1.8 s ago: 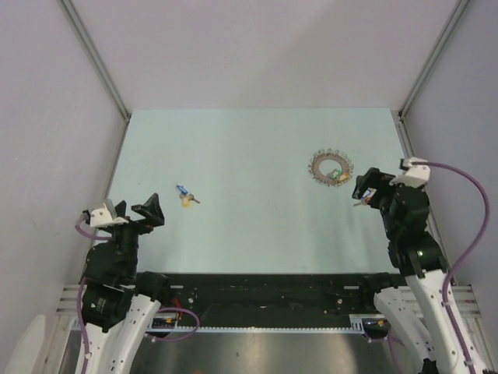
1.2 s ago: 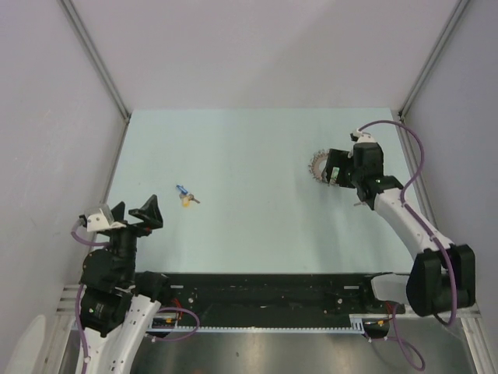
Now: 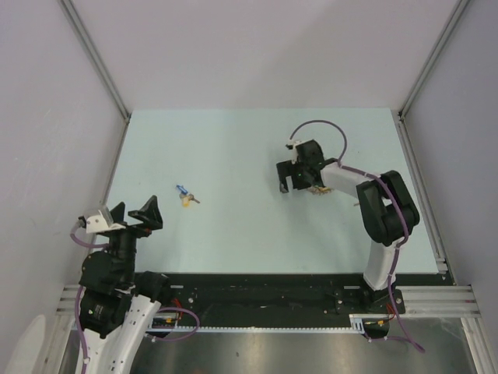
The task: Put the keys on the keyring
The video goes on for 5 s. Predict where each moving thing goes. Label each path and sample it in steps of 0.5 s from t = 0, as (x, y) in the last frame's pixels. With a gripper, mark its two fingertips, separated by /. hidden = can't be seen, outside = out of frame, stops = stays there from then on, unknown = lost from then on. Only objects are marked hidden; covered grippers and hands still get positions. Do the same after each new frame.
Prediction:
large metal keyring disc: (313, 175) (262, 213) (253, 220) (246, 219) stops
robot's left gripper: (124, 202)/(153, 195) (124, 202)/(153, 195) (125, 201)/(154, 195) (126, 201)/(155, 194) (129, 200)/(159, 194) (135, 197)/(164, 194) (140, 196)/(170, 193) stops
robot's right gripper: (281, 190)/(302, 184) (234, 247)/(254, 232) (270, 234)/(292, 226) (241, 250)/(259, 239) (259, 219)/(274, 208) (272, 214)/(277, 209) (265, 219)/(268, 215) (266, 225)/(270, 214) (266, 218)/(266, 211) (267, 226)/(267, 218) (266, 226)/(266, 222)

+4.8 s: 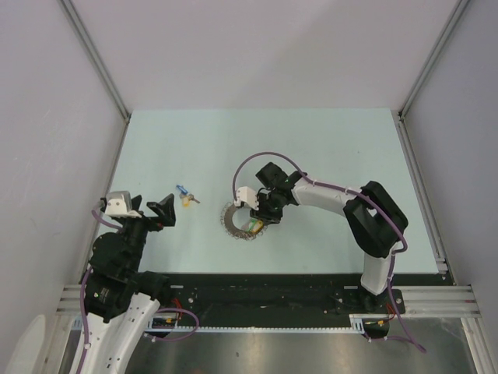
large metal keyring disc: (244, 218) (244, 218) (247, 217) (259, 208) (264, 207) (257, 203) (254, 212) (258, 212) (258, 217) (258, 216) (258, 221)
robot's left gripper: (142, 195)/(171, 193) (142, 195)/(171, 193) (148, 192)/(177, 193) (193, 176)/(216, 187) (232, 155)/(244, 179) (236, 172)/(242, 205) (240, 180)/(245, 214) (251, 193)/(254, 211) (253, 199)/(254, 207) (254, 206)/(254, 206) (255, 208)/(256, 210)
robot's right gripper: (265, 224)/(265, 218) (265, 225)/(265, 224) (264, 217)/(264, 217) (261, 192)/(261, 192) (261, 185)/(261, 185) (261, 191)/(261, 191) (257, 199)/(257, 199) (254, 201)/(254, 201) (254, 203)/(254, 203) (255, 204)/(255, 204) (255, 208)/(255, 208)

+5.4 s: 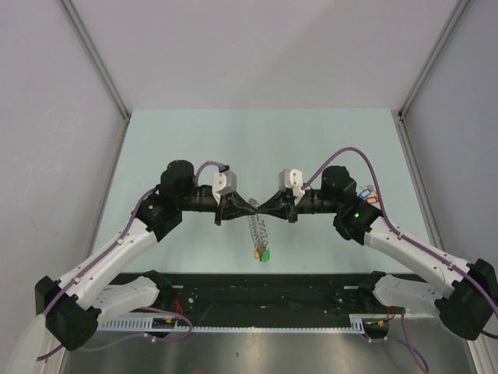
large metal keyring disc: (258, 224) (257, 215) (248, 197) (242, 196) (241, 198) (238, 194) (239, 192) (240, 194) (238, 193) (235, 191) (224, 184)
key with red tag: (367, 201) hidden (367, 201) (367, 201) (367, 201) (367, 201) (367, 202) (364, 201) (324, 203) (303, 222) (299, 235)
robot's left gripper: (256, 212)/(256, 212) (256, 205)/(256, 205) (247, 189)/(247, 189) (239, 183)/(239, 183) (238, 183)/(238, 183) (238, 183)/(238, 183) (237, 183)/(237, 183) (237, 183)/(237, 183) (235, 182)/(235, 182) (230, 178)/(230, 178) (220, 172)/(220, 172)
robot's right gripper: (255, 210)/(255, 210) (267, 198)/(274, 179) (330, 171)/(348, 170) (369, 183)/(381, 189) (371, 193)/(375, 196) (369, 194)/(372, 197) (367, 196)/(370, 198) (368, 194)/(368, 194) (326, 187)/(326, 187) (305, 214)/(305, 214) (293, 227)/(293, 227)

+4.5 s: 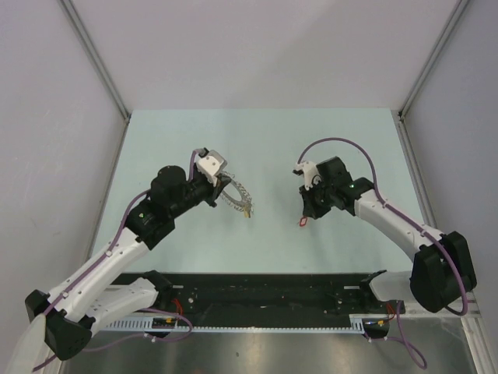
large metal keyring disc: (235, 192) (224, 184) stops
key with red tag: (303, 221) (299, 235) (291, 235) (291, 235) (291, 235) (291, 235) (291, 235) hidden (279, 238) stops
robot's left gripper: (230, 178)/(230, 178) (220, 172)/(220, 172) stops
robot's right gripper: (305, 214)/(305, 214) (293, 227)/(293, 227) (280, 229)/(282, 226) (279, 224)/(286, 218) (293, 234)/(303, 227) (292, 229)/(302, 226) (289, 232)/(299, 231) (279, 245)/(288, 243) (263, 239)/(273, 237) (273, 228)/(286, 226) (272, 242)/(287, 242)

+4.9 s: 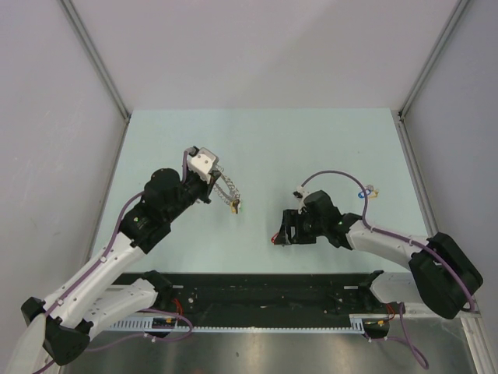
robot's right gripper: (275, 242)/(290, 241) (263, 242)/(279, 242) (245, 235)/(261, 231) (283, 222)/(291, 219) (288, 234)/(293, 232) (281, 232)/(286, 229) (283, 232)/(284, 231) (283, 225)/(283, 225) (294, 236)/(294, 236) (290, 234)/(298, 227) (293, 240)/(299, 236)

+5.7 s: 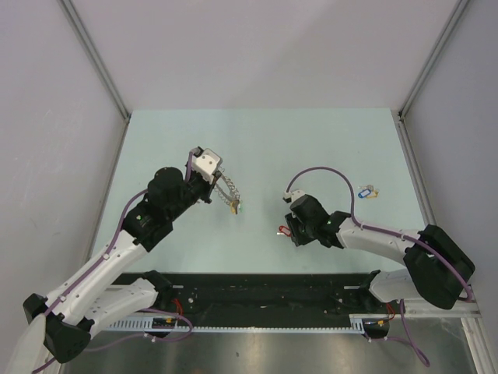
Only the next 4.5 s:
large metal keyring disc: (225, 185) (225, 185) (225, 185) (225, 185) (226, 187) (233, 192) (247, 201) (256, 204) (257, 204) (260, 211)
key with red tag: (284, 231) (284, 231) (284, 231) (284, 231) (287, 229) (285, 217) (278, 206) (277, 204) (274, 205) (273, 206)
robot's left gripper: (220, 172)/(220, 172) (220, 172)/(220, 172) (220, 172)/(220, 172) (220, 172)/(220, 172) (220, 173)/(220, 173) (226, 177)/(226, 177) (246, 192)/(246, 192) (254, 197)/(254, 197) (255, 197)/(255, 197) (260, 201)/(260, 201)
robot's right gripper: (292, 238)/(298, 236) (292, 237)/(295, 236) (293, 237)/(295, 236) (293, 236)/(294, 236) (293, 235)/(293, 235) (291, 216)/(291, 216) (282, 203)/(282, 203) (279, 199)/(279, 199) stops

